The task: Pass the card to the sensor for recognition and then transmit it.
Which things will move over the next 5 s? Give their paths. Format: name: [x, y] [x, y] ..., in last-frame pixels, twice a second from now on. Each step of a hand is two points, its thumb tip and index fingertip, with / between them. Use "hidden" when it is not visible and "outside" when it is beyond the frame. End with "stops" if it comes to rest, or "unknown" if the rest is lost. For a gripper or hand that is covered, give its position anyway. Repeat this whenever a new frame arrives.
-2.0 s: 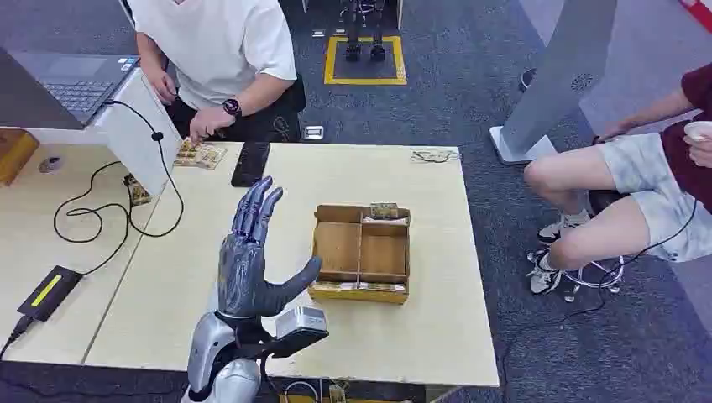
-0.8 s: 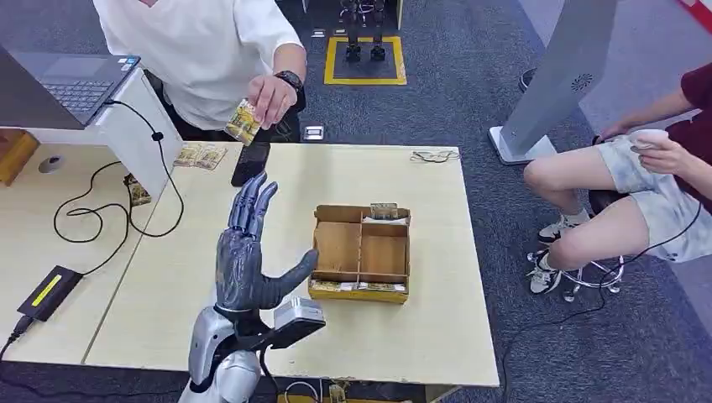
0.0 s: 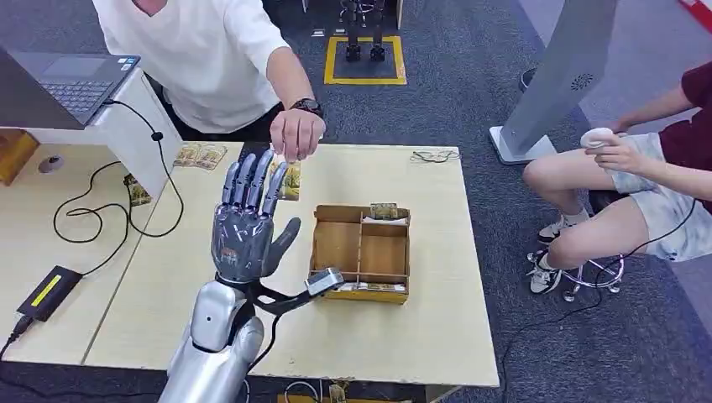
yellow printed card: [285, 179] [284, 183] [284, 187] [284, 191] [273, 200] [254, 207] hidden hidden hidden hidden hidden
white card reader: hidden hidden hidden hidden [235, 289] [235, 289] [235, 289] [245, 284] [263, 274] [275, 273] [284, 278]
white handheld controller: [600, 143] [597, 143] [594, 143] [592, 144] [593, 168] [603, 191] [605, 207] [611, 210] [620, 205] [616, 197] [605, 187]
robot hand: [297, 219]/[285, 164] [293, 213]/[285, 173] [288, 207]/[286, 182] [284, 200]/[286, 191] [278, 207]/[281, 196] [258, 214]/[260, 201] [249, 219]/[251, 206] [251, 236]/[254, 223] [261, 261]/[265, 247] [276, 273]/[280, 260] [295, 278]/[299, 264]
human hand with wristwatch on the right: [275, 145]/[278, 156] [275, 152]/[280, 166] [275, 160]/[281, 176] [275, 167]/[283, 186] [291, 175]/[297, 186] [289, 178]/[297, 189] [288, 178]/[297, 189] [275, 194]/[287, 208] [253, 220]/[269, 238] [247, 233]/[267, 252] [252, 238]/[274, 254]
operator's left hand: [595, 137]/[585, 151] [593, 138]/[583, 152] [591, 138]/[581, 152] [589, 139]/[578, 153] [591, 165]/[580, 177] [601, 187]/[590, 201] [607, 201]/[598, 217] [614, 204]/[605, 219] [622, 200]/[613, 213] [618, 192]/[609, 204] [606, 181]/[596, 193]

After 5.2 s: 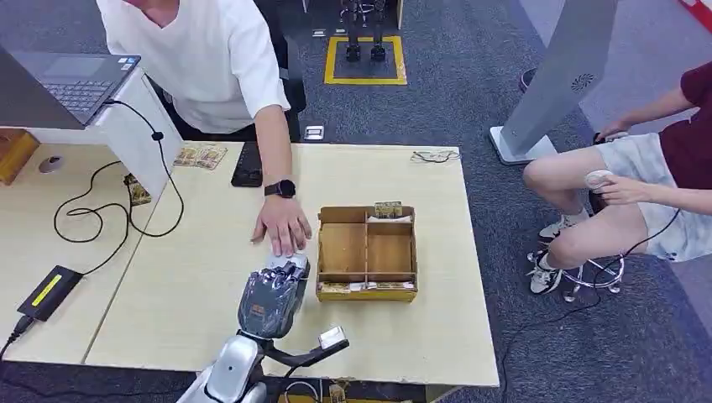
yellow printed card: hidden hidden hidden hidden hidden [315, 282] [316, 280] [311, 258] [302, 221] [294, 185] [287, 181]
yellow printed card: [335, 287] [342, 286] [354, 287] [363, 286] stops
white card reader: [287, 279] [303, 282] [313, 282] [322, 281] [322, 281] [322, 281] [322, 281] [310, 276] [288, 268] [267, 259] [267, 259]
divided cardboard box: [367, 254] [373, 252] [384, 252] [393, 252] stops
white handheld controller: [601, 183] [594, 175] [593, 175] [590, 186] [587, 197] [587, 200] [603, 176] [600, 156] [586, 140] [572, 124] [576, 121]
robot hand: [303, 279]/[306, 266] [307, 276]/[310, 264] [311, 273]/[315, 259] [310, 274]/[314, 260] [314, 282]/[317, 269] [318, 291]/[322, 279] [317, 289]/[321, 277] [311, 266]/[314, 253] [302, 229]/[304, 216] [293, 193]/[294, 178] [288, 187]/[291, 170]
human hand with wristwatch on the right: [254, 240]/[277, 255] [266, 245]/[296, 254] [275, 247]/[310, 255] [293, 237]/[304, 234] [293, 237]/[303, 235] [290, 239]/[301, 242] [293, 244]/[308, 253] [294, 231]/[308, 244] [294, 206]/[303, 223] [295, 181]/[298, 201] [290, 176]/[294, 198]
operator's left hand: [601, 177]/[591, 189] [592, 169]/[583, 180] [592, 169]/[583, 180] [590, 179]/[581, 191] [586, 190]/[577, 200] [586, 195]/[578, 205] [601, 170]/[592, 182] [599, 151]/[589, 163] [585, 134]/[576, 147] [572, 118]/[562, 130] [575, 116]/[566, 130]

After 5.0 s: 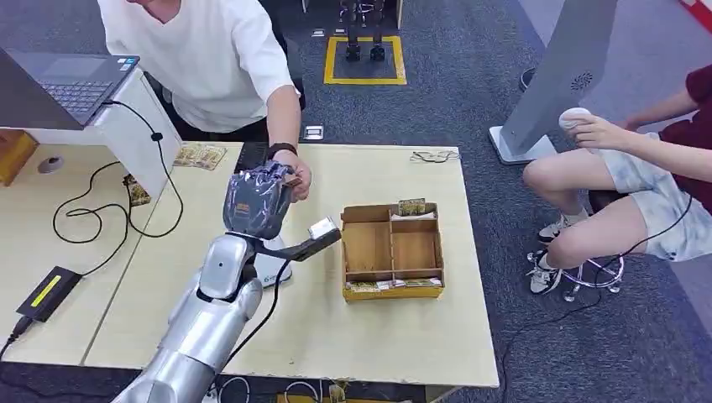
yellow printed card: [287, 181] [195, 148] [208, 153] stops
yellow printed card: [363, 286] [363, 286] [363, 286] [363, 286] [346, 286] hidden hidden hidden hidden hidden [303, 283]
divided cardboard box: [393, 252] [393, 252] [393, 252] [393, 252] [377, 254] [359, 256] [352, 258] [346, 258] [336, 255] stops
white handheld controller: [576, 121] [593, 122] [629, 124] [640, 129] [645, 132] [627, 138] [607, 145] [597, 152] [594, 159] [599, 155] [604, 154]
robot hand: [288, 187]/[291, 170] [291, 205]/[289, 145] [305, 213]/[308, 154] [327, 243]/[326, 181] [349, 274]/[352, 213] [362, 299]/[372, 239] [358, 302]/[377, 249] [350, 297]/[374, 249] [344, 295]/[365, 246] [336, 295]/[355, 244] [346, 297]/[362, 280]
human hand with wristwatch on the right: [290, 176]/[294, 198] [189, 134]/[192, 140] [202, 141]/[207, 146] [279, 169]/[294, 177] [319, 192]/[330, 203] [312, 203]/[321, 199] [302, 215]/[315, 203] [297, 222]/[313, 212] [288, 216]/[307, 205] [291, 220]/[310, 206] [283, 214]/[308, 212]
operator's left hand: [575, 116]/[566, 130] [593, 119]/[582, 134] [624, 119]/[613, 132] [634, 122]/[625, 135] [638, 123]/[630, 136] [622, 130]/[613, 140] [602, 139]/[594, 147] [593, 146]/[583, 155] [589, 154]/[578, 160] [595, 149]/[585, 159] [602, 149]/[591, 157]

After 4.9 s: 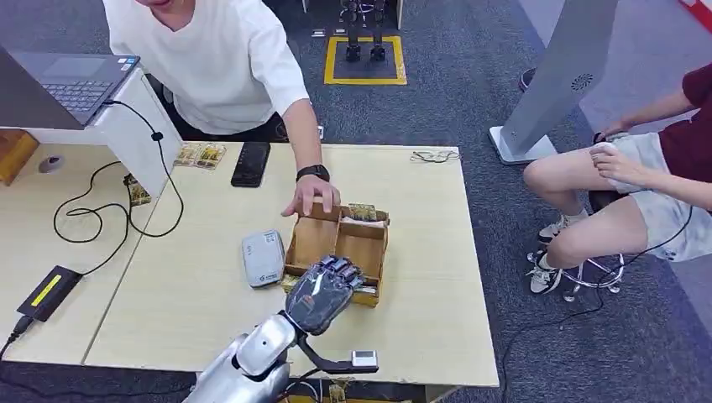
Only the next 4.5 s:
yellow printed card: [303, 283] [303, 283] [303, 283] [317, 258] [321, 228] [306, 193] [299, 175] [252, 154] [196, 146] [193, 154]
white handheld controller: [604, 154] [604, 156] [606, 144] [608, 130] [600, 118] [584, 112] [581, 112] [583, 115] [599, 121] [632, 121]
robot hand: [346, 296]/[362, 278] [348, 299]/[362, 288] [348, 301]/[362, 291] [333, 267]/[337, 256] [315, 231]/[315, 219] [297, 194]/[299, 182] [294, 178]/[296, 160] [309, 191]/[298, 144] [309, 200]/[288, 132] [293, 191]/[262, 123]
human hand with wristwatch on the right: [283, 214]/[307, 214] [285, 214]/[309, 206] [289, 205]/[311, 207] [299, 197]/[323, 213] [305, 192]/[325, 220] [305, 186]/[313, 213] [303, 177]/[303, 193] [247, 146]/[254, 160] [193, 134]/[201, 149] [220, 165]/[227, 180]
operator's left hand: [602, 148]/[591, 157] [602, 150]/[591, 159] [603, 139]/[594, 150] [604, 127]/[594, 138] [596, 115]/[587, 126] [580, 108]/[573, 120] [577, 107]/[569, 120] [580, 111]/[571, 123] [596, 116]/[586, 127] [627, 116]/[616, 127]

